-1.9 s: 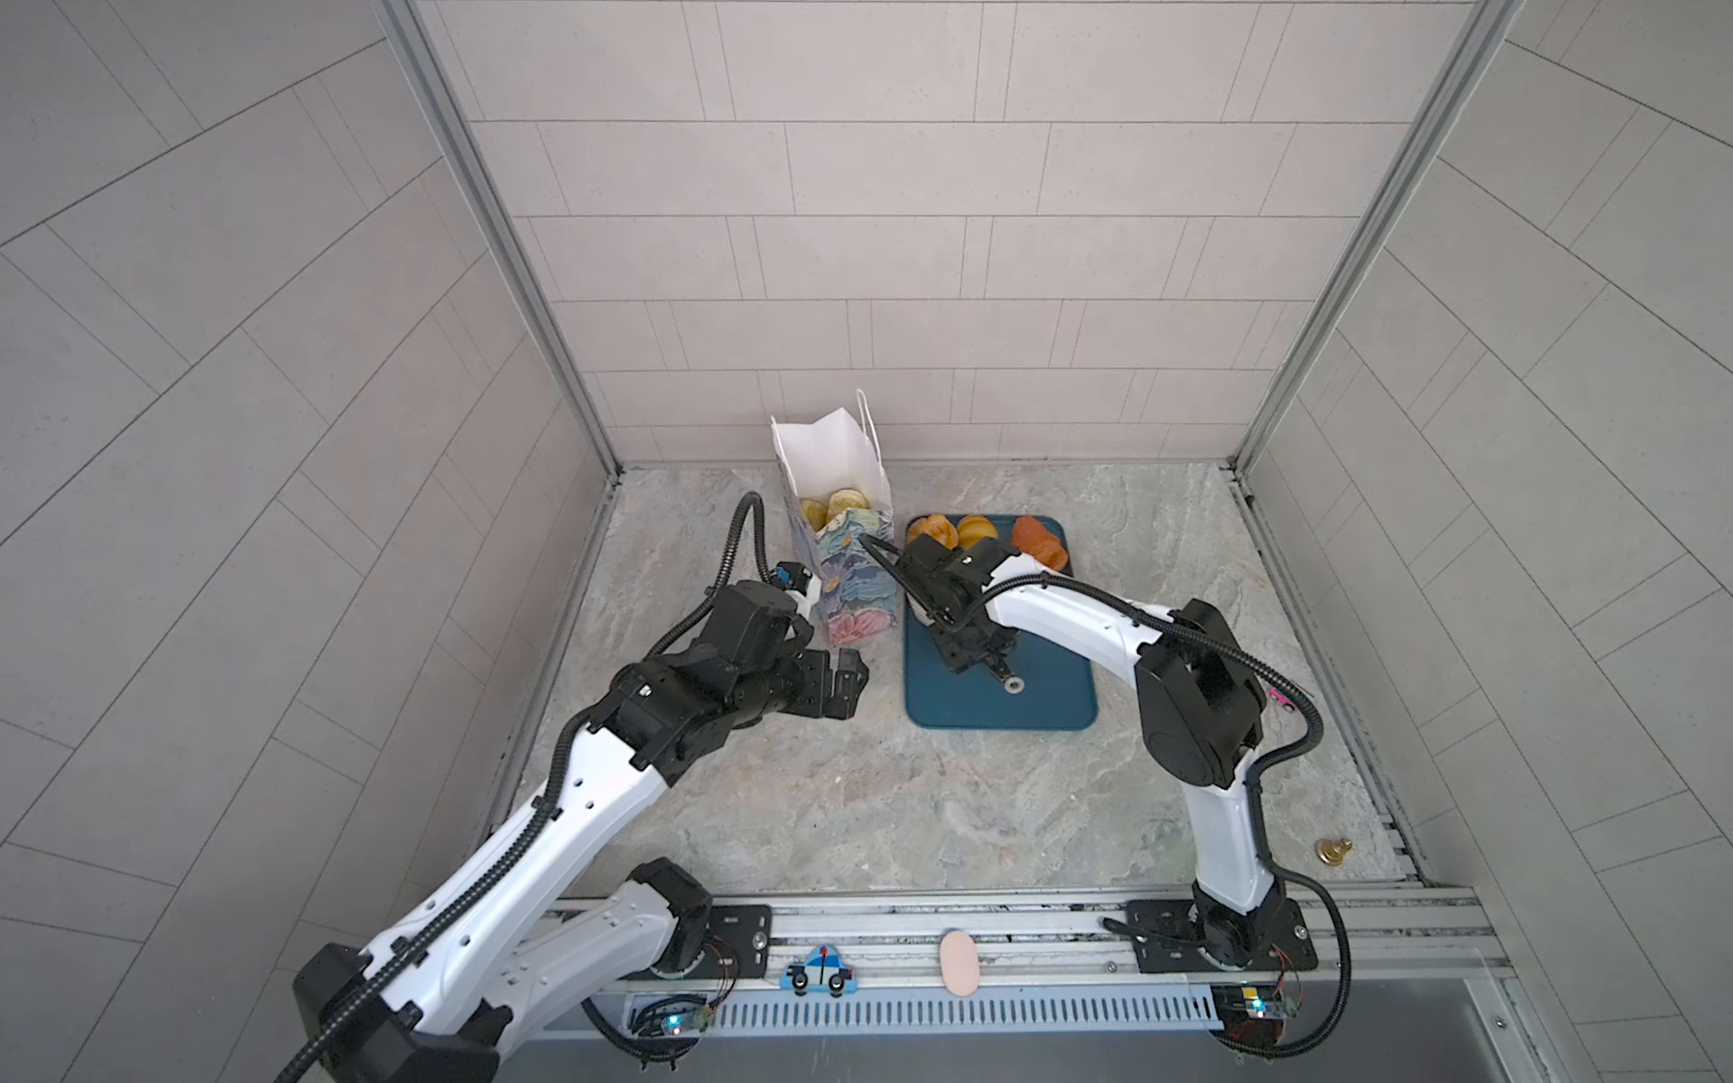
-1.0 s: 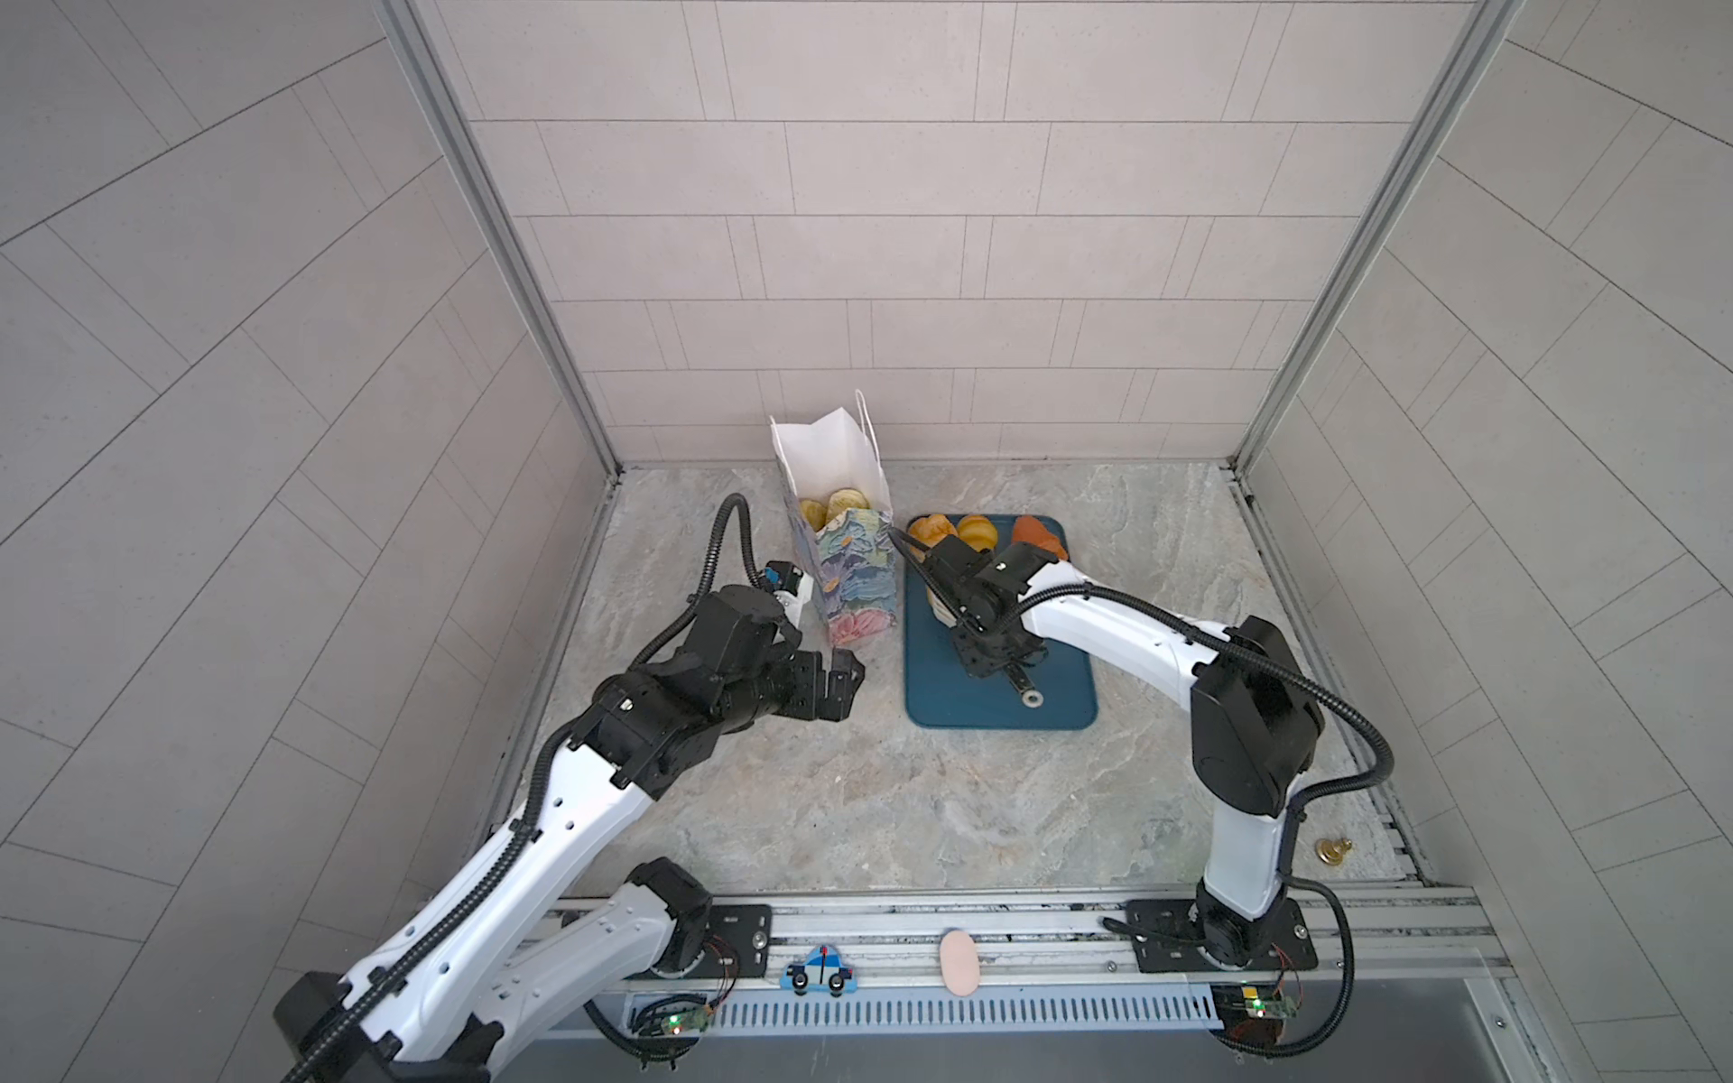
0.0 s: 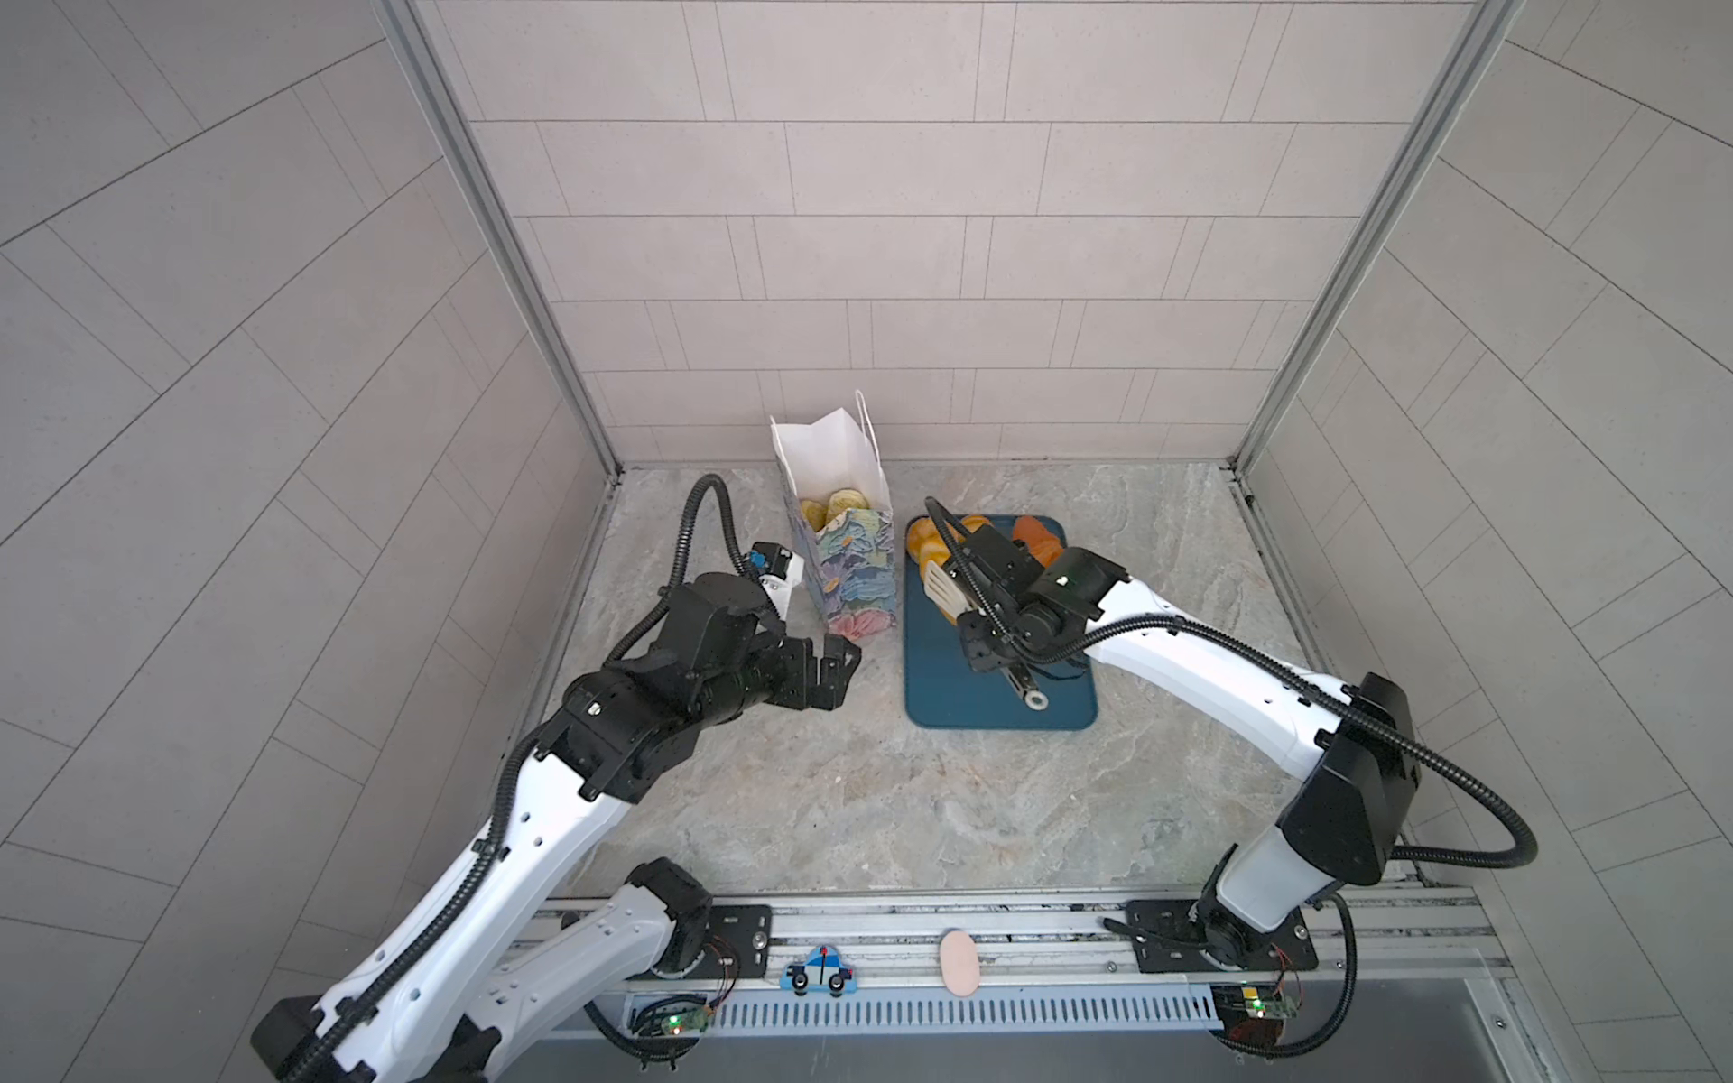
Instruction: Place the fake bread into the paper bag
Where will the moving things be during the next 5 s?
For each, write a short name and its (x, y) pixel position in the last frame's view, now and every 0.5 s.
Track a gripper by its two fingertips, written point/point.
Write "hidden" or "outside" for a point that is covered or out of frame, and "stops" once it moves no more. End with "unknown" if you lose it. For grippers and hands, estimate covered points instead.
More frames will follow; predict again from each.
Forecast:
yellow twisted bread: (948, 563) (944, 536) (936, 493) (890, 465) (832, 447) (832, 434) hidden hidden hidden hidden hidden
white slotted tongs: (986, 634) (992, 617) (993, 580) (952, 553) (896, 534) (890, 516) (891, 508) (907, 518) (996, 555) (1067, 590) (1057, 600)
left gripper: (861, 663)/(850, 642) (846, 647)/(835, 628) (835, 629)/(822, 610) (818, 610)/(803, 590) (804, 601)/(787, 579) (810, 597)/(794, 577) (814, 591)/(798, 572) (819, 592)/(803, 573) (870, 596)/(860, 573) (930, 586)/(925, 560) (946, 574)/(940, 550)
right gripper: (964, 628)/(988, 615) (972, 611)/(996, 597) (975, 580)/(1001, 566) (936, 556)/(963, 543) (880, 536)/(907, 522) (874, 514)/(901, 501) (871, 507)/(905, 491) (883, 518)/(921, 500) (972, 554)/(1009, 537) (1041, 586)/(1078, 573) (1030, 595)/(1067, 581)

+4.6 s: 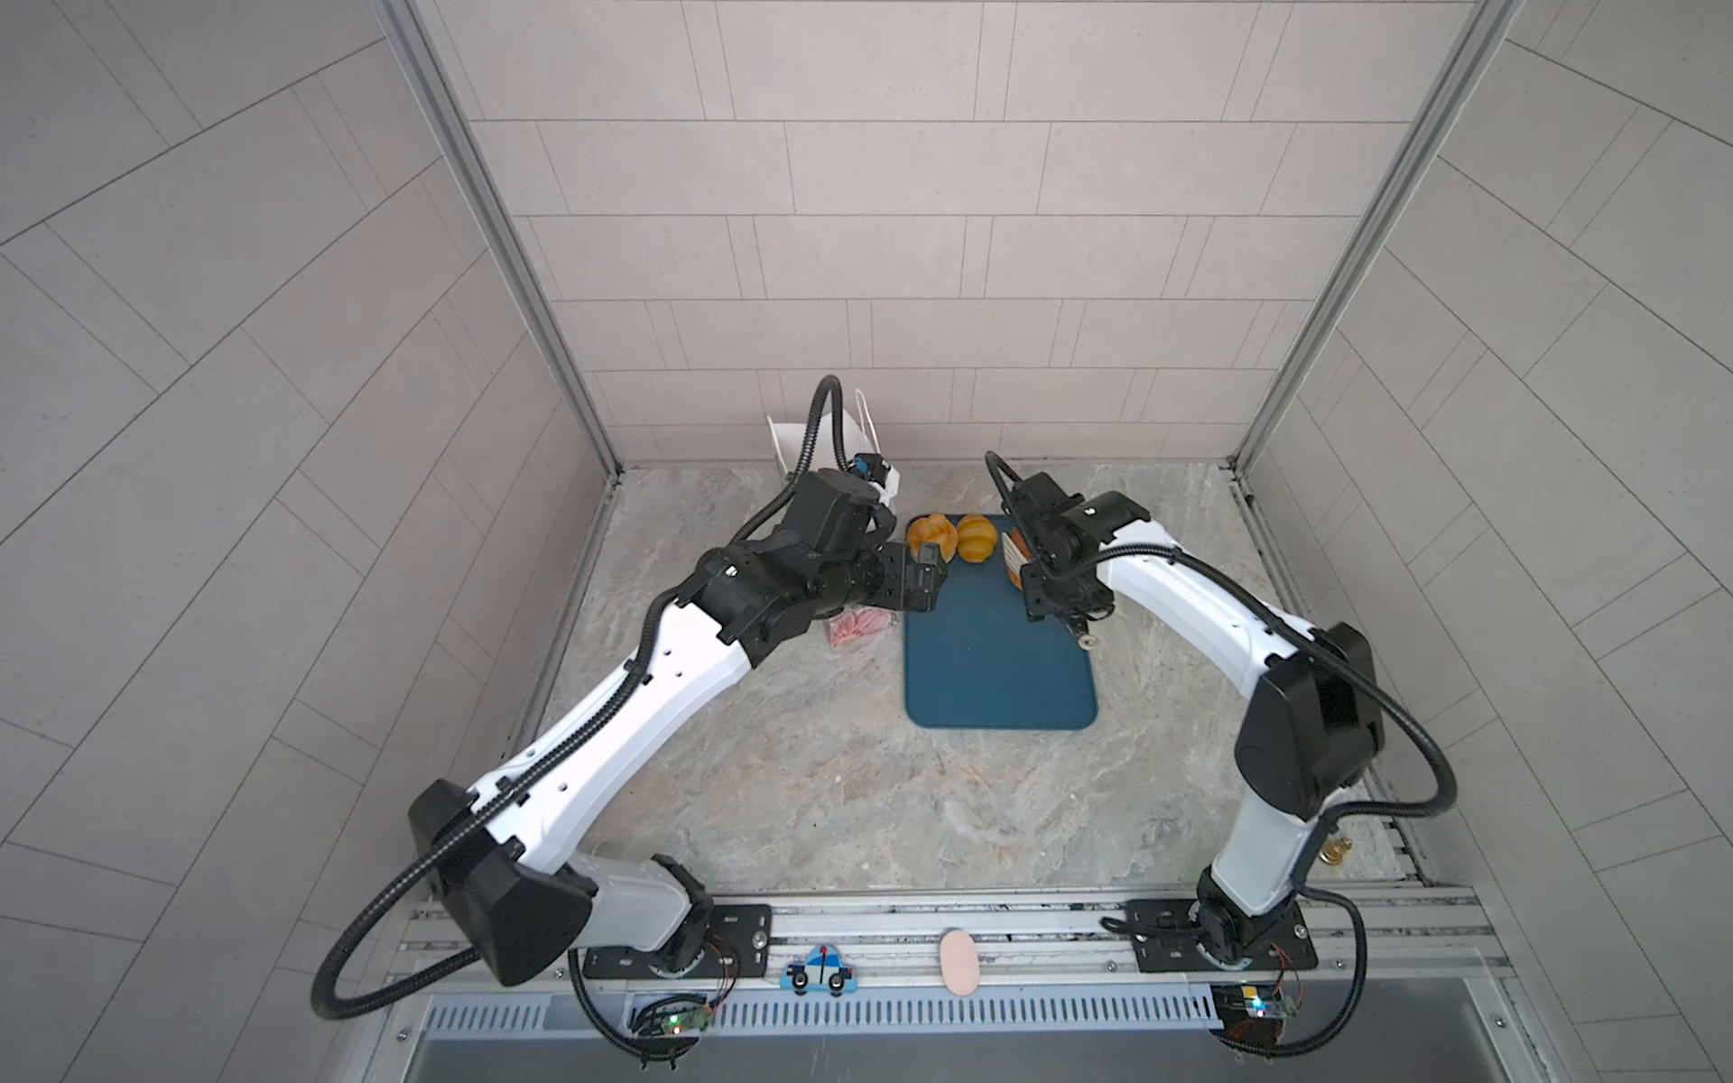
long orange bread loaf: (1032, 555) (1032, 559) (1032, 563) (1032, 569) (1030, 571) (1026, 567) (1024, 570) (1021, 571) (1012, 564) (996, 525) (981, 487)
white slotted tongs: (1053, 593) (1058, 602) (1063, 610) (1067, 621) (1062, 618) (1052, 614) (1050, 617) (1057, 606) (1052, 595) (1045, 565) (1038, 534)
left gripper: (940, 574)/(934, 550) (947, 574)/(942, 550) (955, 574)/(950, 550) (960, 575)/(955, 551) (954, 578)/(948, 554) (949, 578)/(943, 553) (940, 575)/(936, 550) (917, 563)/(912, 539) (902, 552)/(896, 528) (890, 539)/(881, 514) (877, 525)/(867, 501)
right gripper: (1026, 588)/(1064, 574) (1031, 597)/(1068, 583) (1036, 607)/(1072, 591) (1041, 618)/(1076, 602) (1036, 616)/(1073, 599) (1025, 608)/(1061, 591) (1023, 611)/(1056, 594) (1034, 599)/(1060, 585) (1031, 587)/(1055, 574) (1026, 559)/(1051, 544) (1022, 531)/(1046, 515)

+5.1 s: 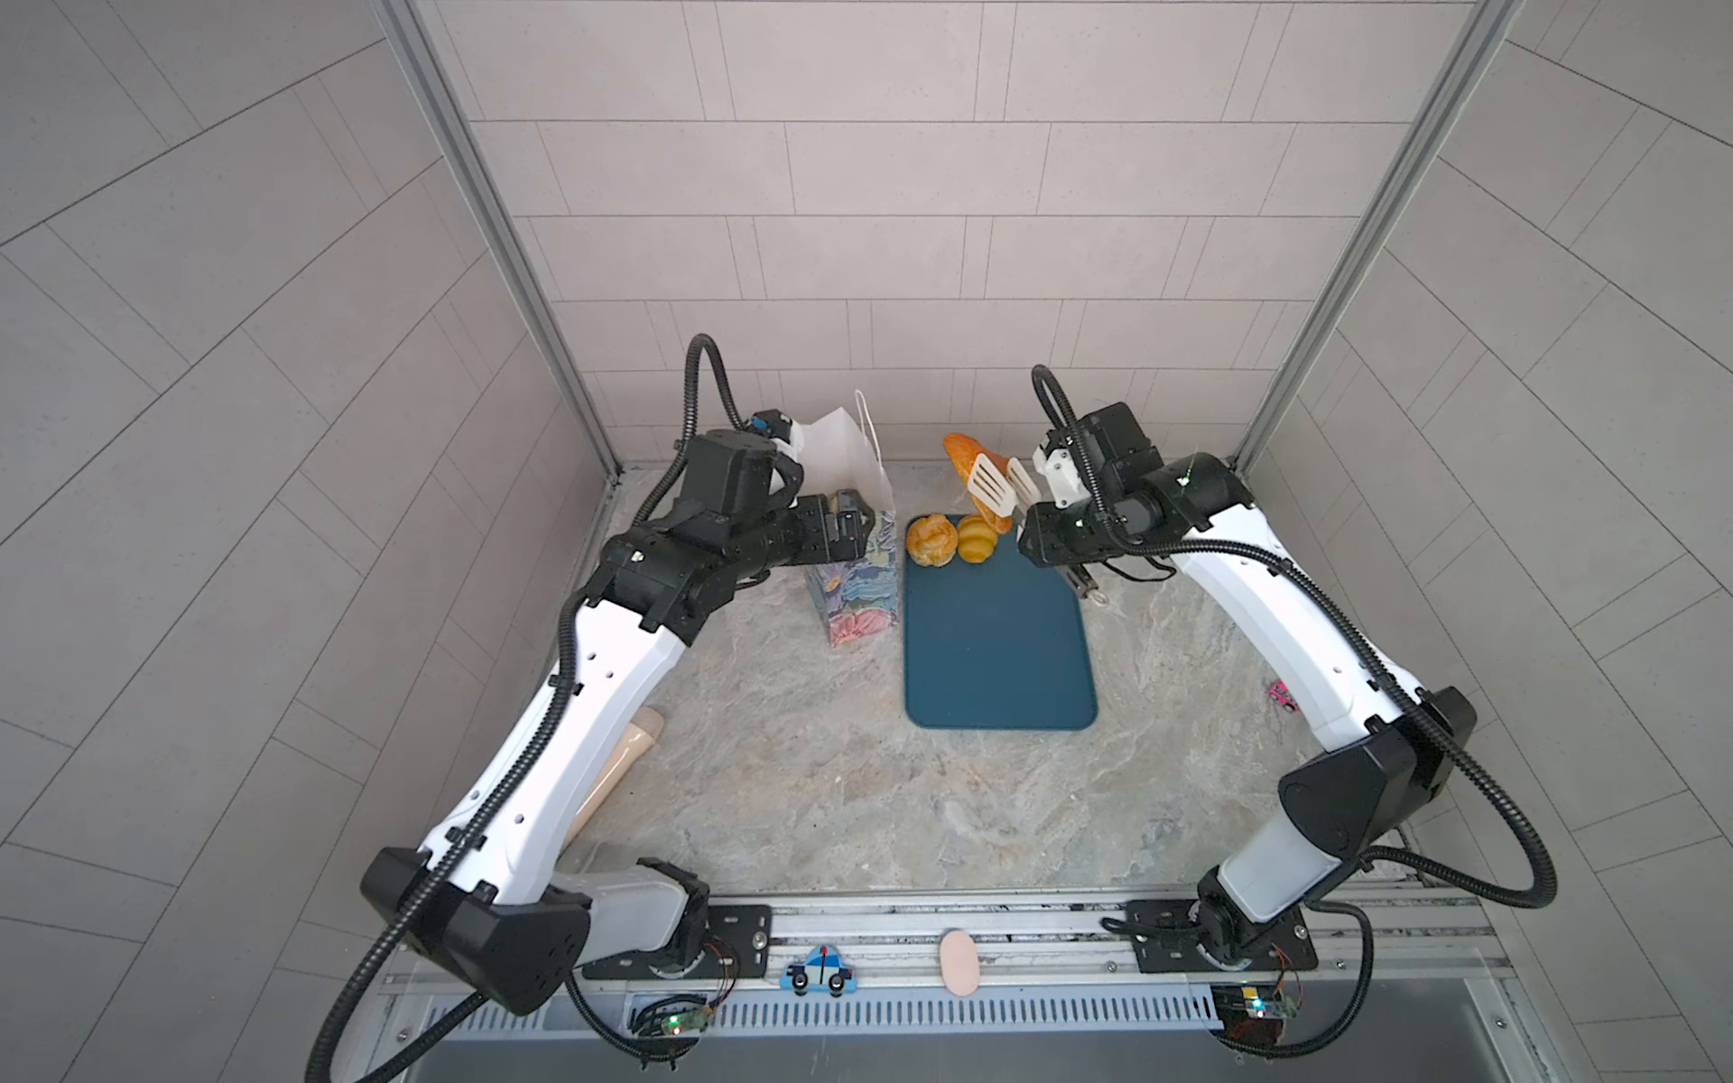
long orange bread loaf: (978, 479) (940, 428) (845, 412) (844, 444) (843, 477) (842, 509) (839, 512) (839, 512) hidden (837, 512) (837, 512)
white slotted tongs: (1037, 528) (1013, 490) (934, 482) (923, 488) (913, 495) (902, 501) (910, 501) (1000, 510) (1055, 525) (1073, 552) (1045, 573)
left gripper: (875, 523)/(864, 498) (842, 501)/(829, 479) (826, 498)/(812, 477) (824, 504)/(811, 482) (822, 511)/(809, 487) (820, 517)/(807, 493) (853, 536)/(842, 512) (885, 543)/(878, 518) (923, 546)/(920, 522) (960, 558)/(957, 533) (969, 584)/(968, 560)
right gripper: (1021, 525)/(1045, 509) (991, 495)/(1018, 477) (913, 487)/(940, 468) (902, 494)/(931, 474) (891, 500)/(923, 479) (880, 506)/(915, 485) (888, 506)/(923, 485) (976, 513)/(1016, 494) (1033, 527)/(1071, 511) (1051, 552)/(1087, 536) (1025, 571)/(1054, 550)

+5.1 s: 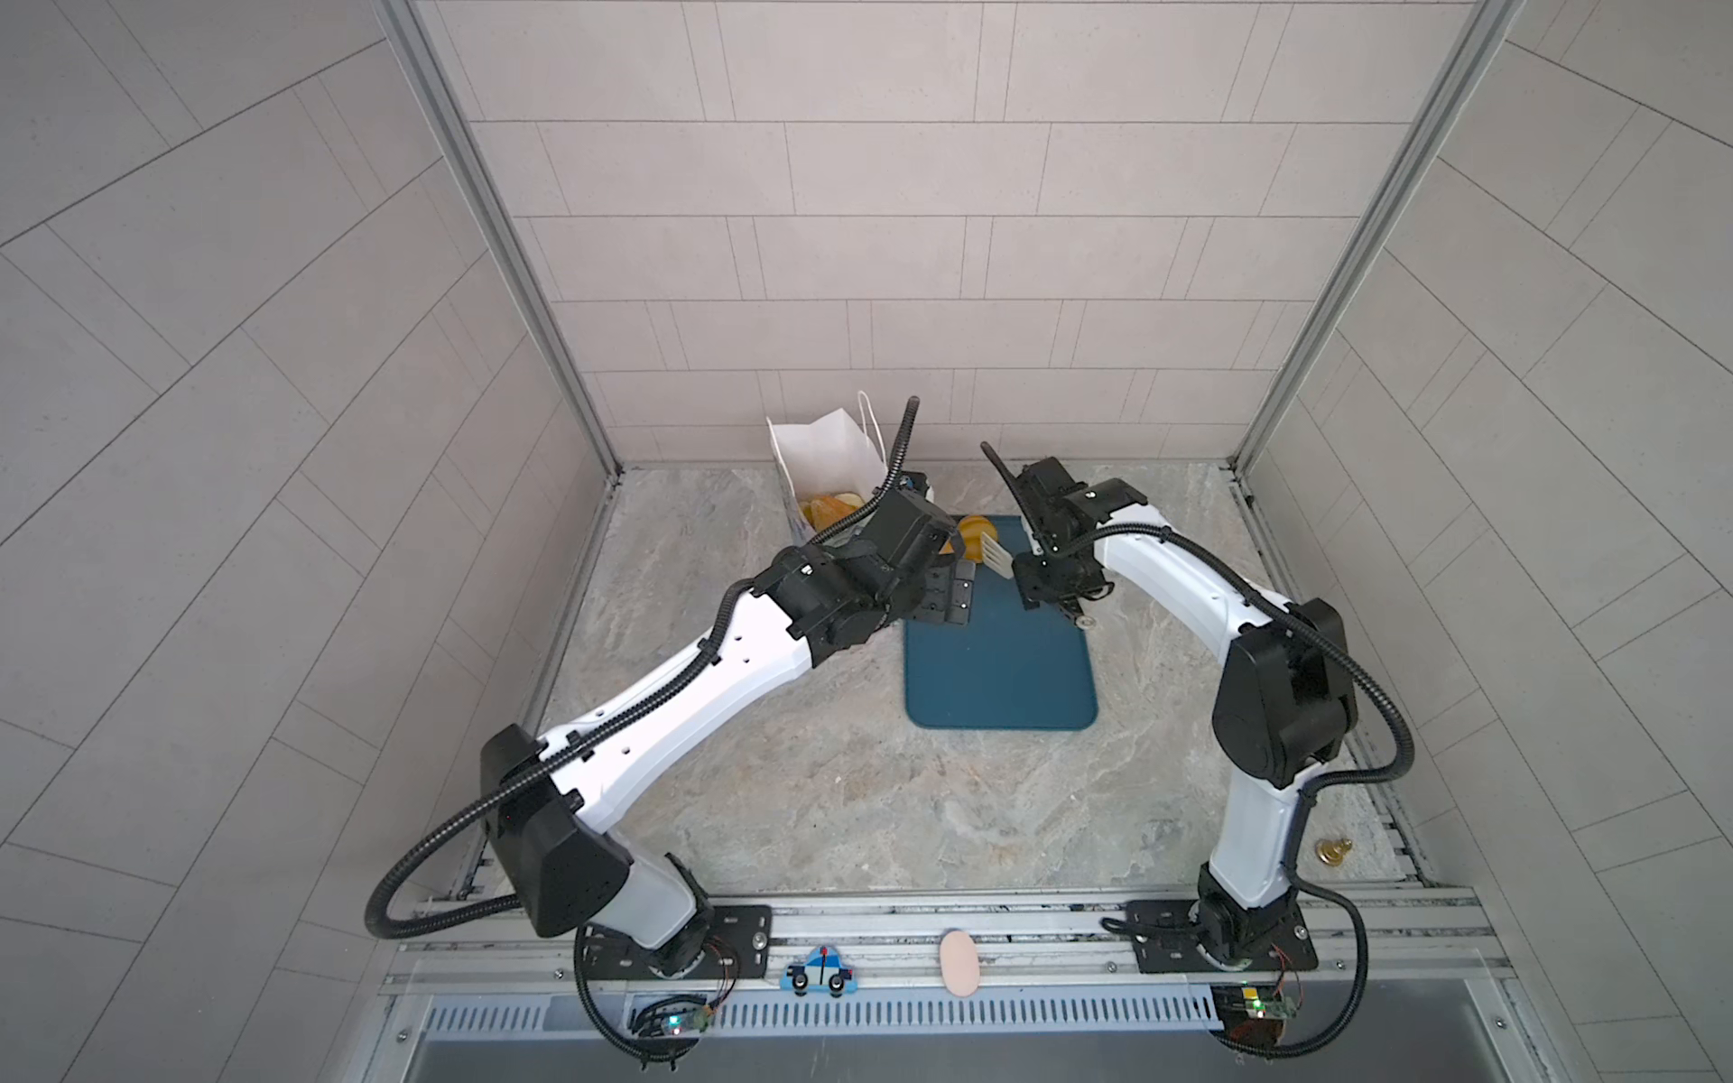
small yellow bread roll: (978, 539) (978, 539) (978, 539) (978, 539) (978, 539) (978, 539) (978, 539) (978, 539) (978, 537) (986, 552) (997, 573)
white slotted tongs: (1037, 577) (1013, 560) (1005, 555) (1007, 563) (1037, 585) (1043, 585) (1021, 571) (1015, 569) (1011, 566) (1024, 580) (1042, 598)
right gripper: (1018, 574)/(1045, 552) (994, 558)/(1021, 539) (986, 552)/(1013, 533) (988, 555)/(1018, 539) (1018, 581)/(1044, 560) (1024, 582)/(1051, 560) (999, 569)/(1026, 547) (994, 563)/(1021, 544) (989, 559)/(1016, 542) (1001, 574)/(1027, 556) (1018, 594)/(1042, 573)

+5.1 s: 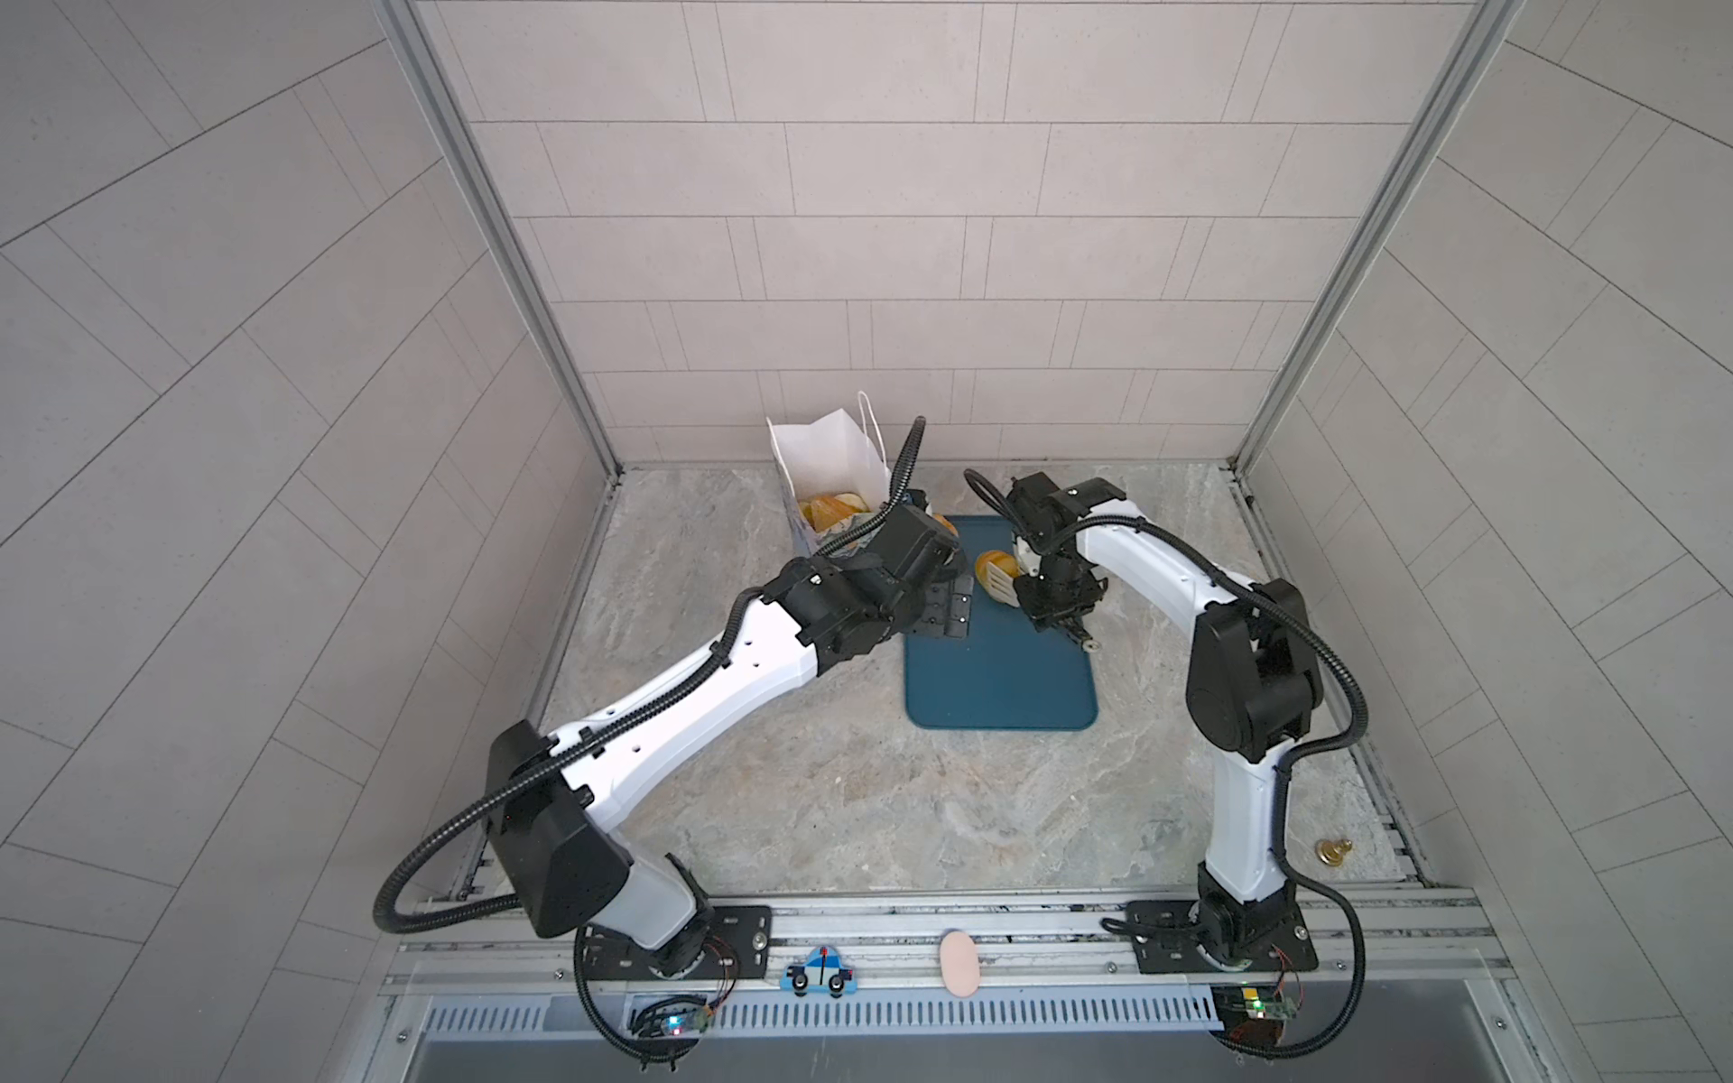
small yellow bread roll: (999, 577) (999, 577) (999, 577) (999, 577) (996, 573) (996, 551) (989, 504) (959, 434) (883, 401) (833, 439) (836, 456)
white slotted tongs: (1045, 601) (1042, 601) (1039, 601) (1037, 601) (1032, 591) (1035, 572) (1036, 540) (1017, 487) (959, 462) (908, 488) (913, 494)
left gripper: (969, 604)/(969, 579) (969, 607)/(969, 583) (969, 610)/(969, 586) (969, 612)/(969, 588) (956, 607)/(956, 583) (923, 586)/(922, 561) (890, 561)/(887, 536) (873, 545)/(868, 520) (850, 534)/(842, 510) (834, 540)/(826, 516) (837, 550)/(829, 525)
right gripper: (1021, 598)/(1045, 577) (1018, 596)/(1042, 576) (1015, 594)/(1039, 575) (1014, 593)/(1036, 575) (1014, 585)/(1033, 570) (1019, 565)/(1038, 552) (1019, 535)/(1039, 520) (996, 491)/(1022, 470) (935, 472)/(964, 450) (889, 497)/(913, 475) (893, 503)/(919, 481)

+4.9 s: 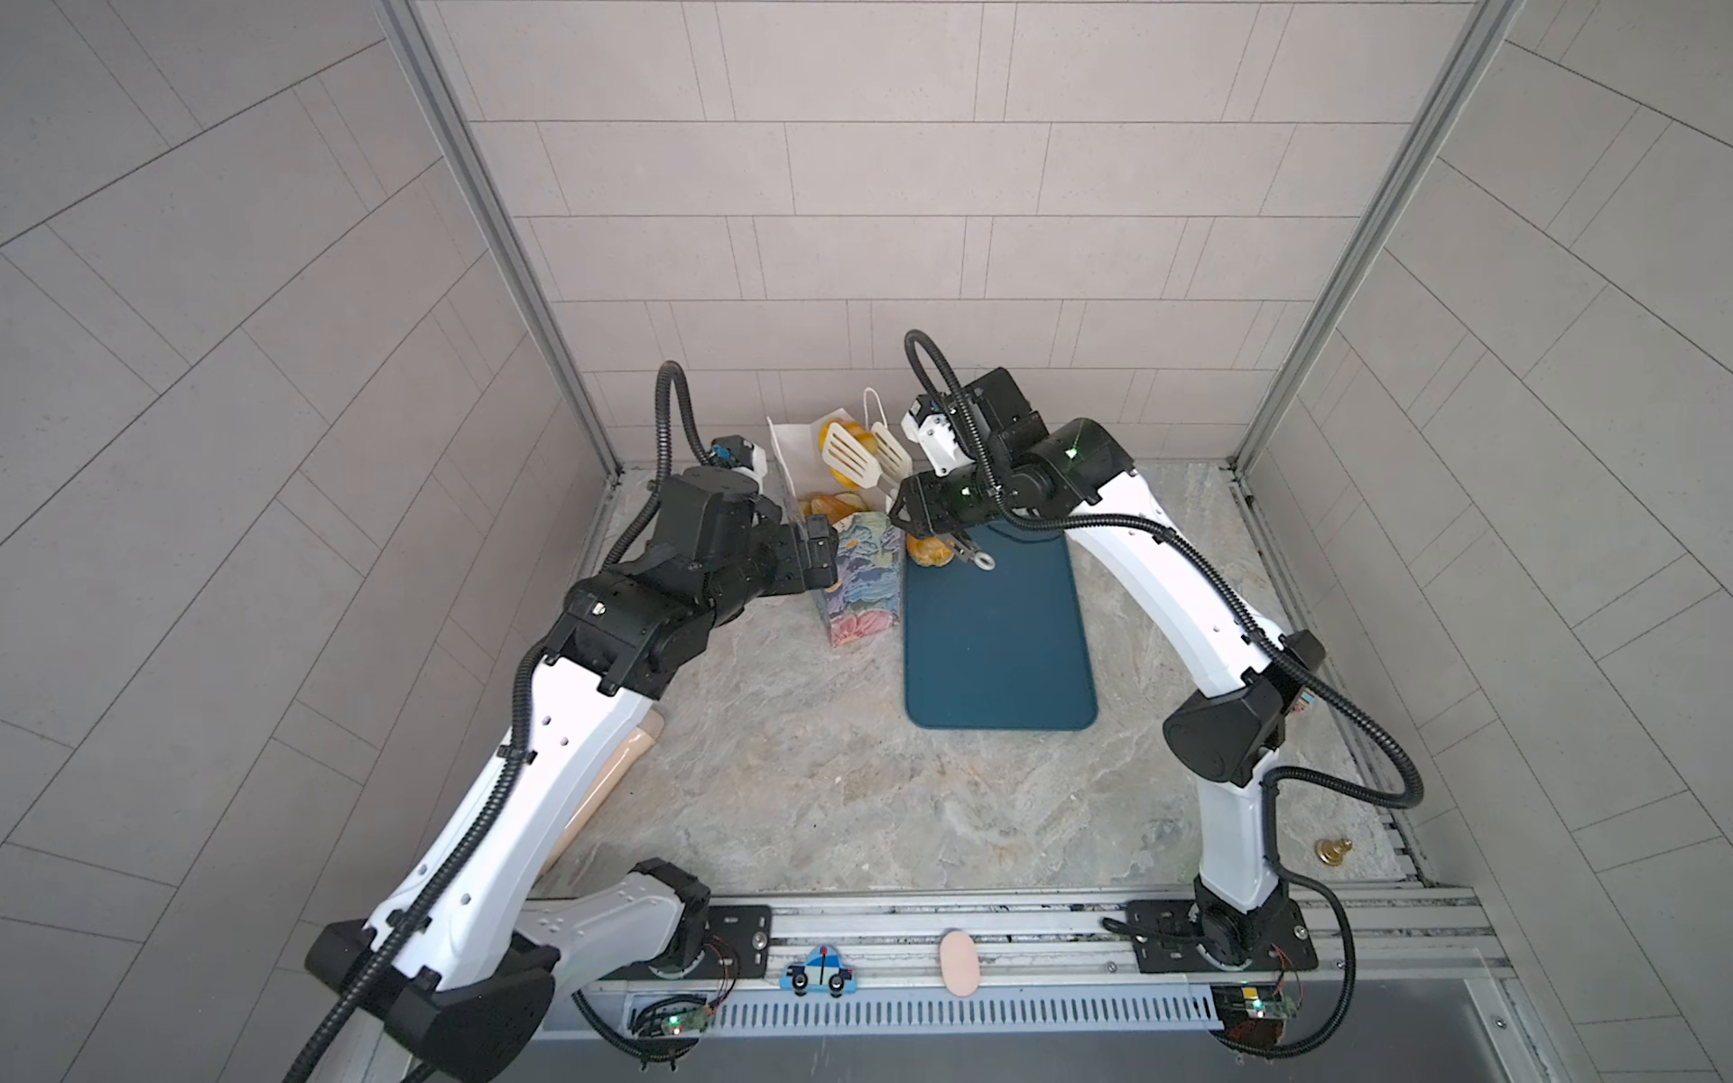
small yellow bread roll: (842, 444) (810, 509) hidden hidden hidden hidden hidden (807, 509) stops
white slotted tongs: (913, 495) (922, 488) (947, 480) (1009, 491) (1030, 535) (1018, 559) (1001, 579) (980, 573) (968, 567) stops
left gripper: (837, 550)/(829, 525) (846, 552)/(839, 527) (871, 559)/(866, 535) (891, 565)/(888, 541) (901, 568)/(898, 544) (905, 577)/(903, 552) (909, 586)/(907, 562) stops
right gripper: (894, 504)/(918, 482) (897, 499)/(933, 474) (920, 491)/(958, 467) (987, 499)/(1022, 477) (1008, 538)/(1041, 517) (997, 559)/(1026, 538) (982, 577)/(1007, 555) (961, 570)/(988, 548) (951, 564)/(976, 542) stops

